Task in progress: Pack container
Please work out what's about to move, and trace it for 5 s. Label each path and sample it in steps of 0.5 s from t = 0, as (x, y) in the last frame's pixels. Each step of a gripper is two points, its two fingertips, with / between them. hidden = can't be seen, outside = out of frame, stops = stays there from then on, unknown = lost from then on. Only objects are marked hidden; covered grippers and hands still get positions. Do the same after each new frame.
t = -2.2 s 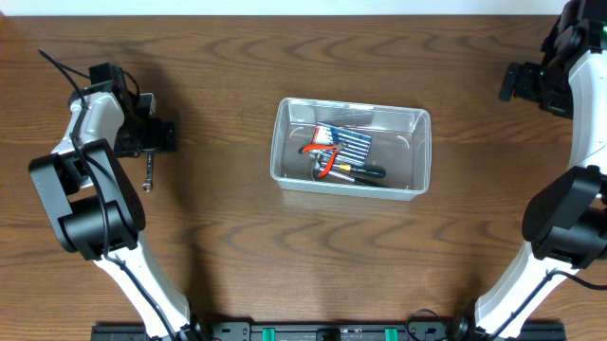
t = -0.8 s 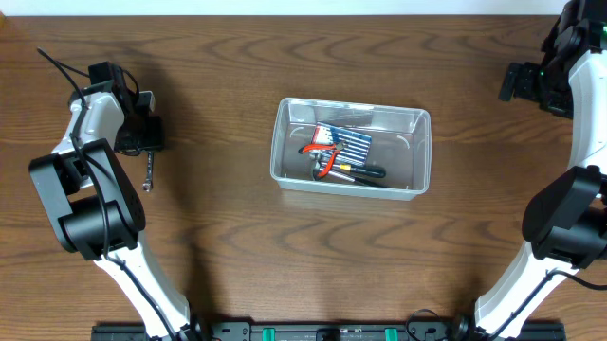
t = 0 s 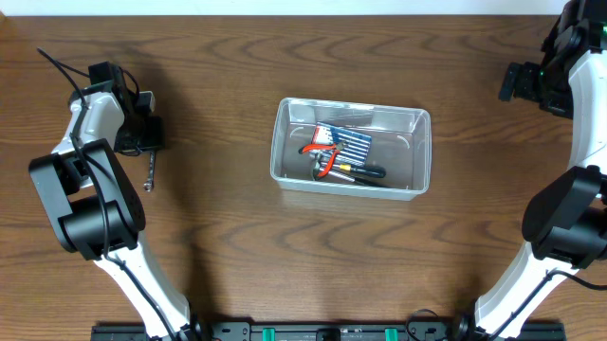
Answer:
small silver wrench: (153, 156) (153, 156) (153, 156) (154, 155) (151, 149) (167, 130) (206, 99) (274, 110) (321, 128) (325, 142) (327, 149)
robot's left gripper: (153, 147)/(157, 147) (153, 148)/(157, 148) (153, 146)/(154, 146) (153, 145)/(154, 145) (153, 145)/(154, 145) (144, 121)/(145, 120) (192, 86)/(193, 87) (309, 103)/(310, 104) (333, 110)/(334, 111) (343, 125)/(344, 126) (334, 144)/(334, 145)

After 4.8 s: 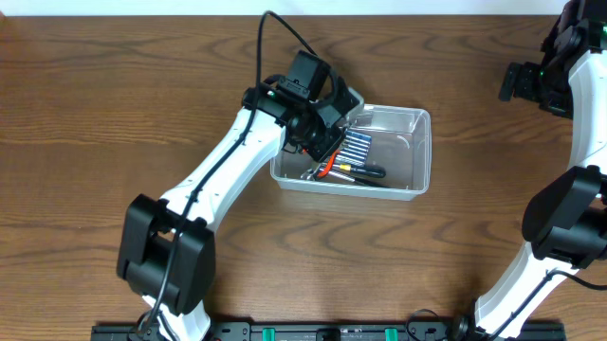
small silver wrench: (327, 151) (326, 146) (325, 149) (322, 155) (316, 157) stops
robot's left gripper: (337, 142)/(338, 143) (335, 137)/(336, 138) (336, 139)/(336, 140) (332, 144)/(336, 150) (325, 134)/(343, 159) (291, 70)/(328, 108) (196, 131)/(250, 155) (174, 194)/(233, 208) (182, 167)/(240, 182) (137, 188)/(197, 191) (137, 193)/(194, 190)

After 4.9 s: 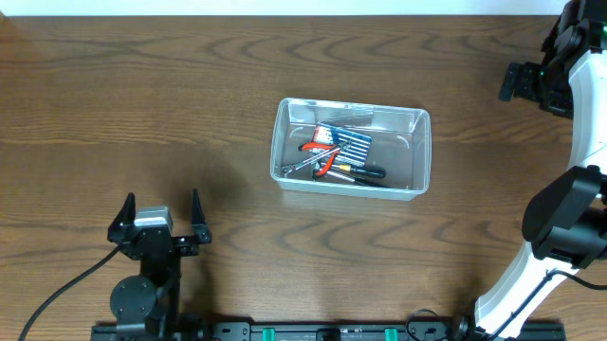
robot's left gripper: (136, 193)/(193, 190) (149, 199)/(202, 196) stops
robot's right gripper: (506, 97)/(555, 111) (506, 97)/(555, 111) (506, 97)/(555, 111) (506, 97)/(555, 111) (540, 48)/(601, 66) (530, 120)/(585, 144) (489, 166)/(545, 176) (464, 180)/(517, 186) (455, 188)/(506, 193) (452, 191)/(506, 192) (452, 192)/(506, 191)

